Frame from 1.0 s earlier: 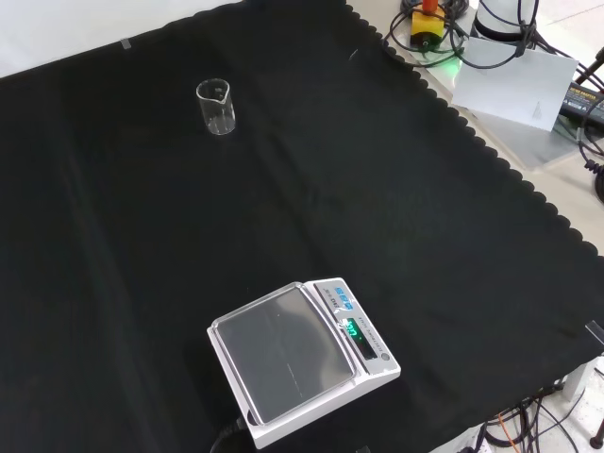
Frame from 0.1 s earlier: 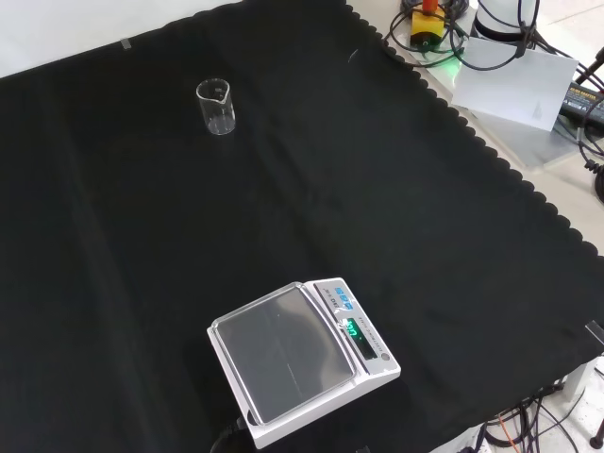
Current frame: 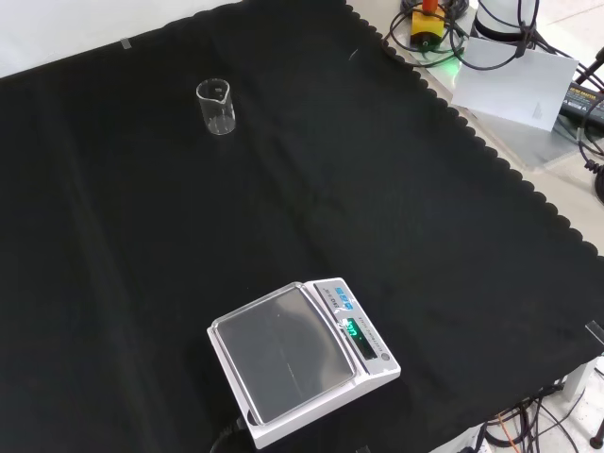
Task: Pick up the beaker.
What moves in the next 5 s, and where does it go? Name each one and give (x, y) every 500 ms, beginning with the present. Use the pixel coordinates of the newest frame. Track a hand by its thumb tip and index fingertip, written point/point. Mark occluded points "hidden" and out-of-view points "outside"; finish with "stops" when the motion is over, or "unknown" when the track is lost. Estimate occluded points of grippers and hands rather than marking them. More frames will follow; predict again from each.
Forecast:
five-fingered robot hand: outside outside (295, 23)/(215, 0) (270, 45)/(188, 10) (267, 70)/(188, 38) (264, 84)/(188, 57) (256, 102)/(181, 79) (250, 110)/(177, 89) (244, 115)/(172, 96) (240, 117)/(173, 100) (239, 116)/(183, 101)

